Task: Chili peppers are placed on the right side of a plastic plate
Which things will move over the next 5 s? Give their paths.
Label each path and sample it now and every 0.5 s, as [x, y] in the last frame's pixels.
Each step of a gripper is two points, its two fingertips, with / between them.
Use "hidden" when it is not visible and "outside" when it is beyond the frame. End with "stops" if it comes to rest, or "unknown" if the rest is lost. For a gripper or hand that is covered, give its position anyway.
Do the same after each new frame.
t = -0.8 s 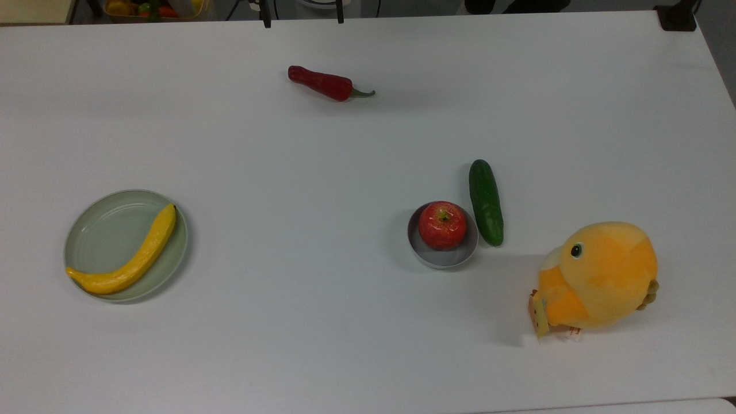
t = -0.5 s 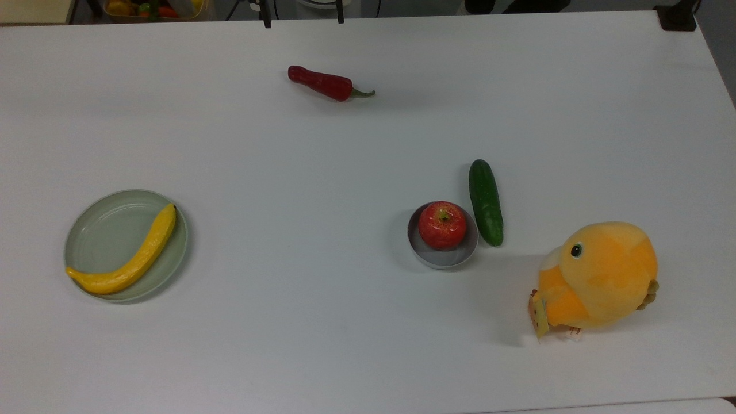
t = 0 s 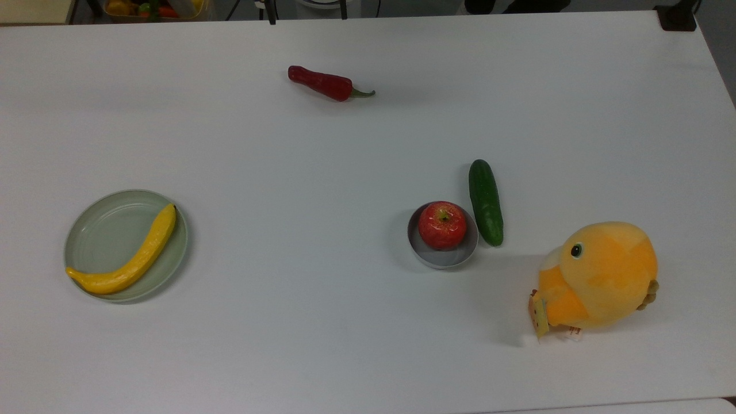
red chili pepper: [327, 84] [327, 84] [327, 84] [327, 84] [327, 84] [327, 84] [328, 83] [326, 82] [312, 84] [251, 98] [160, 144]
gripper: [276, 17]/[340, 11] outside [322, 29]/[367, 10] [300, 54]/[332, 22] [304, 85]/[329, 54] [306, 89]/[327, 60] [308, 87]/[321, 68] [310, 83]/[318, 73] [294, 85]/[304, 75] [233, 82]/[249, 74] [149, 144]/[168, 140]

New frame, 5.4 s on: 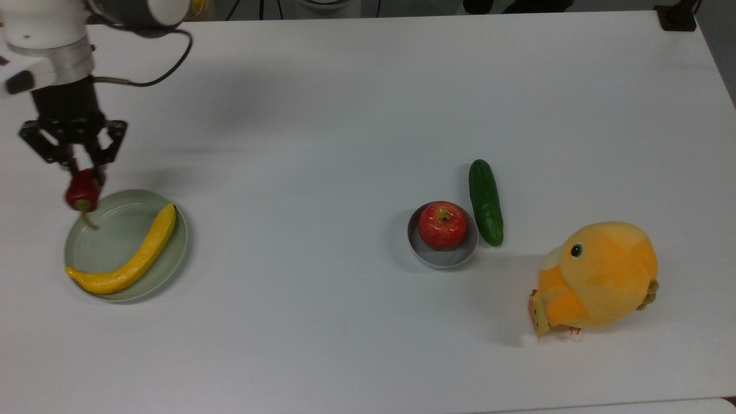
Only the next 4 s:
red chili pepper: [84, 192] [29, 228] [19, 247] [18, 262] [31, 263] stops
gripper: [81, 183]/[102, 183] [16, 219]/[37, 221] [19, 235]/[39, 237] outside/[50, 238] outside/[35, 226] [3, 176]/[70, 191] [80, 92]/[138, 100] outside [282, 3]/[346, 9]

